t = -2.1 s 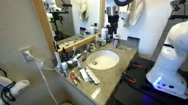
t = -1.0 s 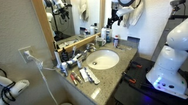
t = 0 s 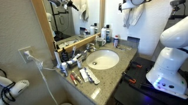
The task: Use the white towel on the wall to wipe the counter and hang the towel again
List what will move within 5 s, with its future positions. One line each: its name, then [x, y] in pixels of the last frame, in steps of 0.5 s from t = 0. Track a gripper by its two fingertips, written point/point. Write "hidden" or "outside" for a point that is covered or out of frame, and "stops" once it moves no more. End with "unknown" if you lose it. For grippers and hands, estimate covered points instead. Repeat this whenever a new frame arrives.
white towel: [134, 9] [134, 9] [134, 9] [134, 9] [134, 10] [133, 8] [131, 6] [127, 4] [120, 8] [111, 15] [106, 25]
gripper: [130, 10]/[122, 11] [136, 1]/[127, 2] outside outside outside outside outside outside outside outside [107, 2]/[107, 2]

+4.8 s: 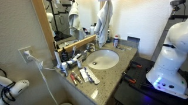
white towel: [104, 23] [108, 28] [101, 41] [107, 48] [111, 58] [114, 69] [114, 73] [113, 75] [114, 73] [116, 71] [116, 72]
gripper: outside [106, 3]/[106, 3] [103, 15]/[103, 15] [106, 31]/[105, 31] [112, 45]/[112, 45] [114, 57]/[114, 57] [109, 65]/[109, 66] [102, 68]/[102, 68] [113, 67]/[113, 67] [124, 61]/[123, 61] [117, 64]/[117, 64]

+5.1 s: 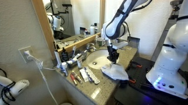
white towel: [115, 72] [113, 75] [108, 75] [104, 73] [105, 74] [109, 75] [114, 75] [119, 72] [124, 67] [126, 63] [124, 60]
gripper: [115, 65]/[115, 65] [105, 71]/[105, 71] [97, 73]/[97, 73] [91, 71]/[91, 71] [96, 73]/[95, 73] [100, 75]/[100, 75] [109, 76]/[109, 76] [116, 71]/[116, 71] [124, 67]/[124, 67] [125, 62]/[125, 62] [126, 58]/[126, 58]

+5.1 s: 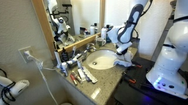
white towel: [124, 60] [121, 54] [117, 38] [114, 23] [119, 12] [128, 6] [136, 1] [136, 2] [131, 4] stops
gripper: [125, 56]/[125, 56] [122, 44]/[121, 44] [119, 24]/[118, 24] [118, 1]/[117, 1] outside outside outside outside outside outside outside

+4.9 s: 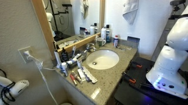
white towel: [131, 4] [133, 5] [130, 7] [132, 6] [135, 6] [137, 5] [135, 7] [134, 8] [133, 10] stops

